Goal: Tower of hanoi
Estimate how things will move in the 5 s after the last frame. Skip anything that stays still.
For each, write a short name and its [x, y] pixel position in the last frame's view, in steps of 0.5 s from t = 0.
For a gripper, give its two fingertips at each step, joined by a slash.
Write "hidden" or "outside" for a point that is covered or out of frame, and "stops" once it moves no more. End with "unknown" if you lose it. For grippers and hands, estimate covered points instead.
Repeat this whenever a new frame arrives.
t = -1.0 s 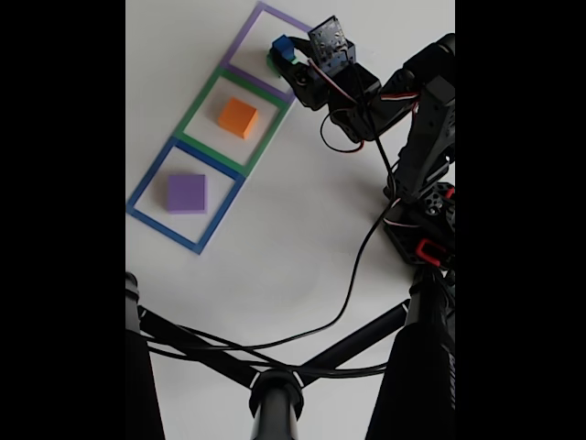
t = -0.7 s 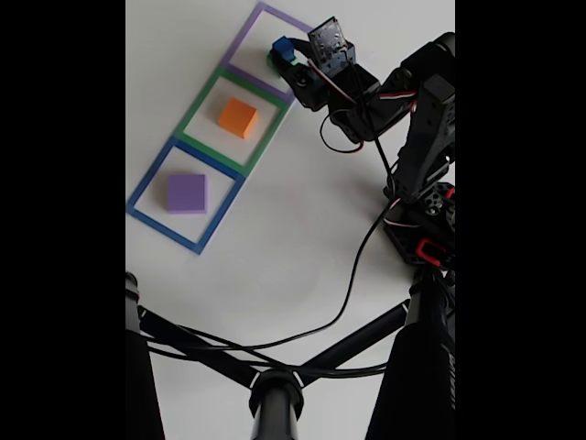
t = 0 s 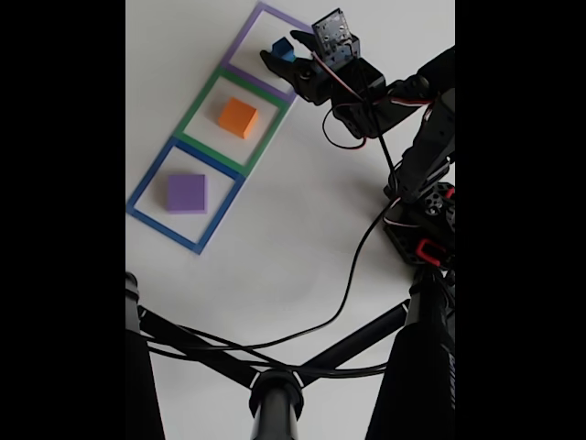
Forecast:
black robot gripper: [261, 52]/[291, 33] [277, 65]/[304, 42] [292, 78]/[317, 51] [298, 93]/[321, 61] [264, 117]/[292, 75] [234, 136]/[266, 84] [226, 136]/[257, 85] [223, 137]/[253, 87] [224, 142]/[252, 93] [224, 141]/[250, 97] [226, 135]/[248, 101]

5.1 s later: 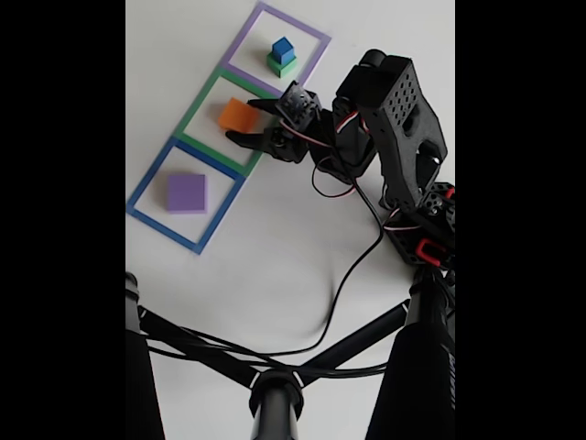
orange cube: [238, 117] [236, 116] [233, 106] [230, 90] [251, 111] [240, 148] [200, 179] [187, 187] [182, 189] stops
black robot gripper: [226, 134]/[248, 102] [225, 132]/[246, 102] [223, 124]/[244, 90] [220, 113]/[242, 70] [243, 140]/[259, 85] [236, 178]/[245, 120] [196, 202]/[203, 157] [183, 207]/[189, 167] [178, 208]/[184, 170] stops

